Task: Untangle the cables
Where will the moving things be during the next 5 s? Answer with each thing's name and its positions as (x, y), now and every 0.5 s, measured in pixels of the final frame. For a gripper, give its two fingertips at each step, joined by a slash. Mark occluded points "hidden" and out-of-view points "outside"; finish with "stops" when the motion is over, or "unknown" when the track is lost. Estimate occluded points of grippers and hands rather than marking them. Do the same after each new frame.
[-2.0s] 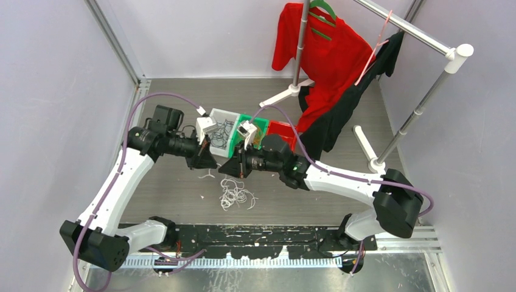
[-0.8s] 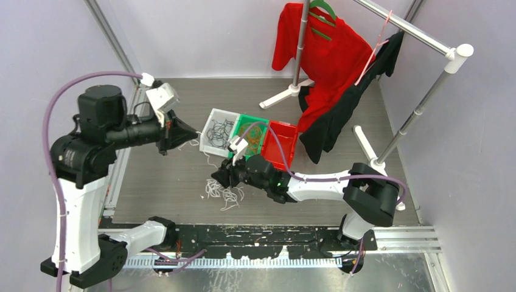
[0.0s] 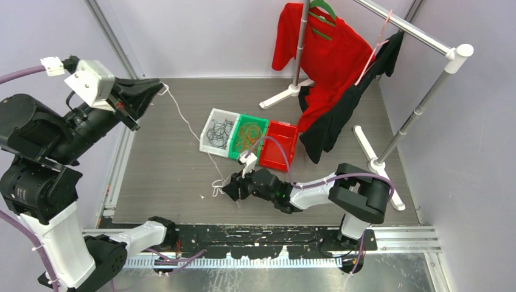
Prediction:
long white cable: (202, 153) (175, 131) (139, 130) (148, 133) (155, 133) (159, 131) (163, 135) (167, 134) (175, 126) (176, 122) (174, 120)
medium white cable: (228, 189) (228, 196) (200, 195) (185, 196) (188, 197) (190, 195) (192, 197) (194, 197) (198, 195) (202, 195) (207, 196)
short white cable: (231, 191) (232, 198) (202, 197) (187, 197) (189, 199) (191, 198) (193, 199) (196, 199) (198, 197) (204, 197) (211, 198)
robot's left gripper: (162, 78)/(163, 79) (98, 20)/(99, 21) (65, 10)/(66, 10) (97, 17)/(98, 18) (107, 20)/(108, 20) (106, 19)/(108, 19) (112, 19)/(114, 20) (122, 19)/(123, 20) (125, 21)/(126, 21) (116, 12)/(118, 13) (111, 4)/(112, 5)
robot's right gripper: (222, 189)/(230, 182) (229, 191)/(237, 185) (227, 189)/(236, 181) (189, 190)/(199, 173) (174, 185)/(182, 171) (194, 177)/(194, 176) (208, 185)/(217, 174) (174, 179)/(183, 165) (195, 176)/(197, 174) (221, 185)/(222, 182) (227, 191)/(236, 180)

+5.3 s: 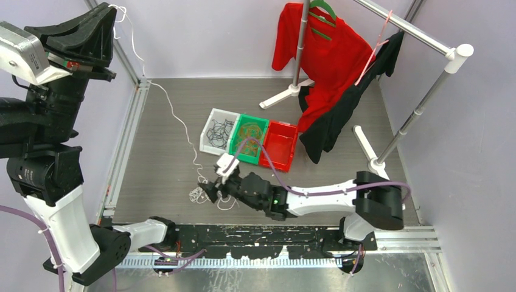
long white cable: (173, 119) (153, 126) (129, 136) (106, 139) (118, 125) (157, 98) (180, 103) (203, 97) (239, 106) (258, 119) (262, 114)
medium white cable: (209, 197) (211, 196) (214, 195) (219, 193) (223, 190) stops
short white cable: (214, 198) (216, 198) (219, 198) (222, 197) stops
robot's left gripper: (114, 2)/(115, 2) outside outside outside outside outside outside (149, 13)/(150, 14) (196, 46)/(197, 47) (223, 69)/(224, 70) (231, 68)/(231, 69)
robot's right gripper: (199, 183)/(213, 165) (200, 179)/(212, 166) (202, 180)/(214, 169) (225, 185)/(233, 178) (230, 178)/(245, 166) (197, 156)/(213, 138) (199, 141)/(204, 136) (228, 123)/(229, 123) (271, 112)/(271, 112) (282, 120)/(282, 120) (284, 110)/(284, 110)

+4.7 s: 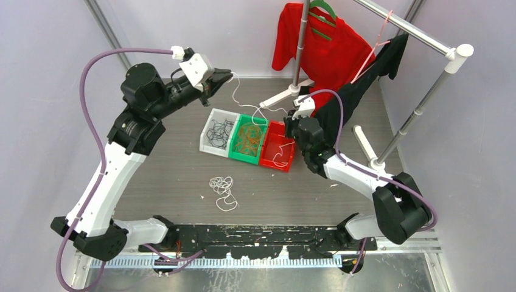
long white cable: (264, 120) (261, 110) (254, 128) (272, 125) (279, 131) (282, 132) (295, 129) (287, 138) (280, 142) (279, 145) (278, 148)
black garment: (348, 101) (351, 98) (351, 98) (348, 103) (349, 109) stops
robot's left gripper: (231, 72)/(232, 72) (227, 63)/(227, 64) (230, 69)/(231, 70) (269, 65)/(270, 66) (291, 86)/(292, 87) (306, 92)/(306, 92) (325, 87)/(325, 88) (318, 103)/(318, 104) (289, 111)/(290, 111) (290, 120)/(291, 120) (292, 137)/(292, 138)
robot's right gripper: (285, 118)/(286, 117) (282, 110)/(283, 110) (280, 130)/(292, 129) (296, 133)/(308, 134) (310, 133)/(320, 136) (313, 134)/(322, 137) (302, 132)/(316, 136) (300, 134)/(311, 138) (303, 136)/(315, 140) (308, 137)/(320, 141) (313, 136)/(324, 141)

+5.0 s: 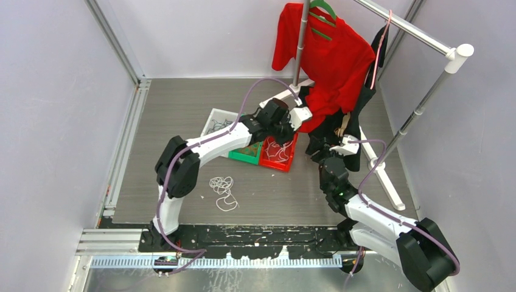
medium white cable: (223, 190) (223, 190) (223, 190) (223, 190) (223, 190) (223, 190) (223, 190) (223, 190) (223, 189) (222, 186) (221, 177)
robot's left gripper: (291, 138)/(292, 138) (287, 139)/(287, 141) (290, 115)/(295, 136) (240, 125)/(242, 148) (212, 165)/(216, 174) (217, 170)/(219, 174) (215, 171)/(217, 179) (216, 172)/(218, 179) (217, 174)/(219, 180) (217, 173)/(217, 173) (214, 153)/(214, 153)
robot's right gripper: (313, 136)/(324, 141) (309, 137)/(320, 142) (307, 138)/(318, 142) (294, 139)/(313, 144) (277, 145)/(294, 148) (277, 149)/(294, 152) (286, 155)/(302, 162) (287, 160)/(302, 166) (289, 163)/(302, 168) (290, 164)/(301, 169) (253, 178)/(270, 174)

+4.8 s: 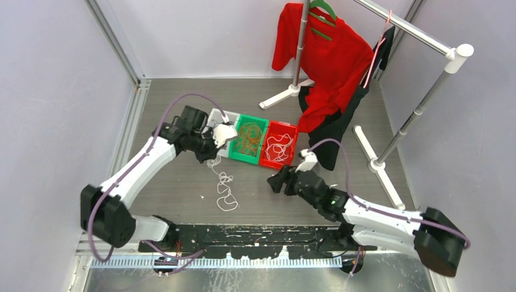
medium white cable: (221, 177) (220, 177) (221, 179) (221, 177) (221, 177) (222, 174) (222, 162) (223, 155) (215, 138) (201, 111) (202, 100)
short white cable: (226, 196) (227, 193) (227, 196) (227, 194) (227, 194) (230, 190) (232, 182) (239, 179) (247, 181) (251, 185) (244, 186)
robot's left gripper: (216, 157)/(216, 158) (215, 160)/(215, 161) (219, 165)/(219, 166) (218, 164)/(218, 164) (219, 162)/(219, 162) (222, 161)/(222, 161) (223, 149)/(223, 150) (211, 132)/(211, 132) (205, 127)/(205, 128) (181, 88)/(181, 88) (169, 69)/(170, 70)
robot's right gripper: (269, 179)/(283, 178) (231, 165)/(249, 159) (223, 164)/(239, 158) (232, 163)/(247, 157) (224, 164)/(239, 158) (217, 160)/(232, 154) (212, 160)/(227, 155) (234, 174)/(248, 170) (246, 176)/(259, 173) (253, 182)/(266, 180) (255, 183)/(269, 181)

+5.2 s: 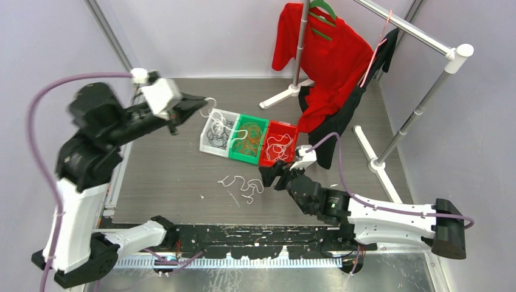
medium white cable: (223, 125) (272, 145) (280, 141) (279, 145) stops
short white cable: (244, 186) (244, 186) (244, 186) (244, 186) (244, 186) (244, 186) (242, 186) (262, 162) (280, 147) (285, 136) (285, 125)
robot's left gripper: (209, 98)/(210, 99) (263, 128)/(263, 129) (281, 123)/(281, 124) (277, 133)/(277, 133) (281, 116)/(286, 135) (237, 108)/(248, 126) (185, 133)/(202, 145) (174, 139)/(193, 151) stops
robot's right gripper: (260, 167)/(276, 166) (290, 154)/(307, 158) (305, 158)/(320, 164) (308, 170)/(324, 175) (303, 172)/(320, 176) (264, 178)/(281, 176) (249, 188)/(252, 187) (267, 143)/(267, 143) (285, 120)/(286, 120) (289, 96)/(289, 96) (290, 74)/(290, 74)

